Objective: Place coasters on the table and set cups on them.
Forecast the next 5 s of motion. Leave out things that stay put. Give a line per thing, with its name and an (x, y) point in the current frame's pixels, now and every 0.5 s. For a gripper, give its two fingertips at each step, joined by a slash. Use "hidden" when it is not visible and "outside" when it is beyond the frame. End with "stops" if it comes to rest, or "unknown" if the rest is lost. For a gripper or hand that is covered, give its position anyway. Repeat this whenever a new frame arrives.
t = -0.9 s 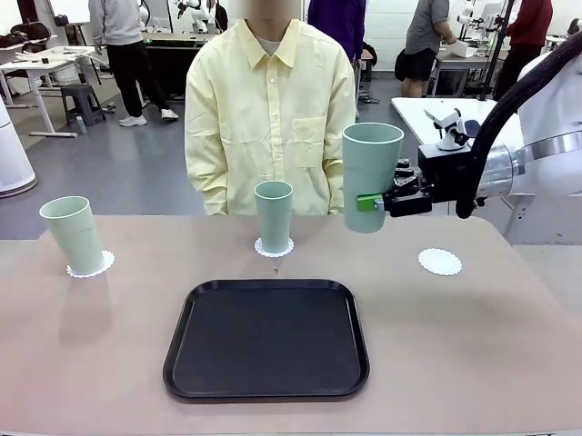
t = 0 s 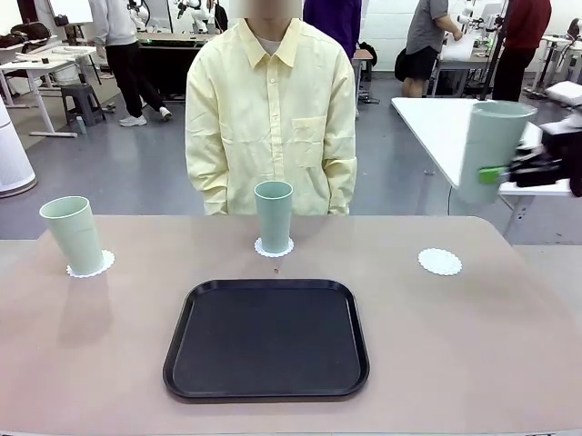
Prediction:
light green cup: (492, 152) (538, 132) (534, 133) (515, 153) (485, 185) (473, 198) (462, 212) (455, 223) (454, 229) (452, 235) (453, 235)
robot's right gripper: (461, 163)/(473, 177) (508, 139)/(514, 152) (509, 140)/(514, 152) (489, 161)/(494, 172) (459, 199)/(465, 209) (444, 220)/(452, 230) (446, 220)/(453, 231) (432, 229)/(443, 246) (433, 231)/(445, 249) (433, 238)/(446, 256) (433, 238)/(447, 258)

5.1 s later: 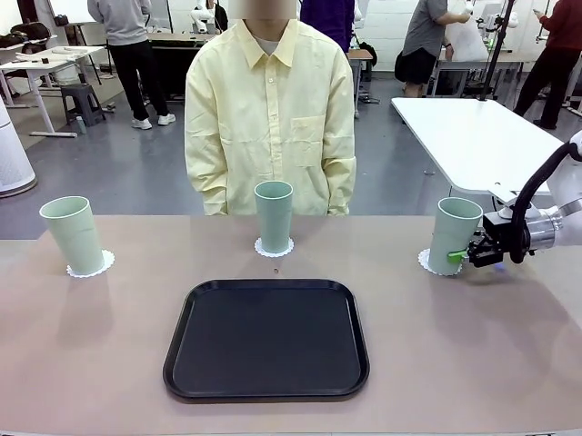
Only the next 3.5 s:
robot's right gripper: (434, 239)/(448, 259) (441, 240)/(454, 260) (454, 240)/(466, 258) (471, 239)/(481, 256) (497, 233)/(493, 246) (506, 216)/(482, 233) (545, 225)/(513, 244) (544, 220)/(514, 239)

